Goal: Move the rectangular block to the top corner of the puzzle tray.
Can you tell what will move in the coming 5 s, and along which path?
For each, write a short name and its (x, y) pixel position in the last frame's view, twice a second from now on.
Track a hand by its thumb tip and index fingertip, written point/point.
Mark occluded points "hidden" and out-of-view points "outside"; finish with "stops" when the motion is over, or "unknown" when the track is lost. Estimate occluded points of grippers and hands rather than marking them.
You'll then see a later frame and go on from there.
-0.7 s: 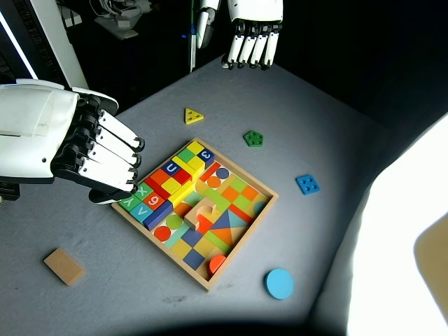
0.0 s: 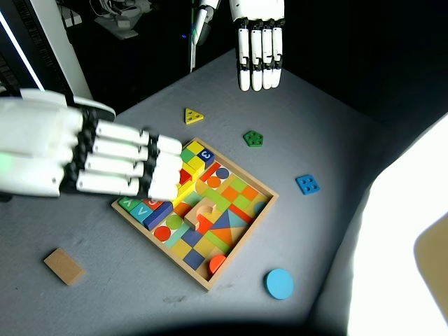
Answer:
left robot hand: (114, 120)/(181, 147) (145, 149)/(207, 180) (171, 173)/(228, 206) (176, 174)/(229, 205) (181, 176)/(229, 204) (181, 185)/(229, 217) (180, 193)/(230, 230) (179, 202)/(230, 243) (183, 209)/(235, 250) (186, 212)/(239, 254) (189, 213)/(244, 257)

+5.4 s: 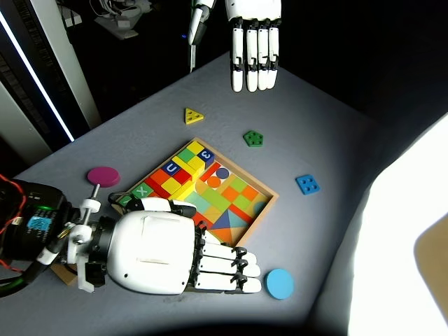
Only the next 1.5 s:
left robot hand: (195, 211)/(254, 258) (178, 186)/(250, 247) (128, 143)/(157, 182) (129, 131)/(151, 173)
right robot hand: (191, 45)/(237, 92) (192, 44)/(239, 91) (202, 49)/(229, 78) (202, 49)/(228, 66)

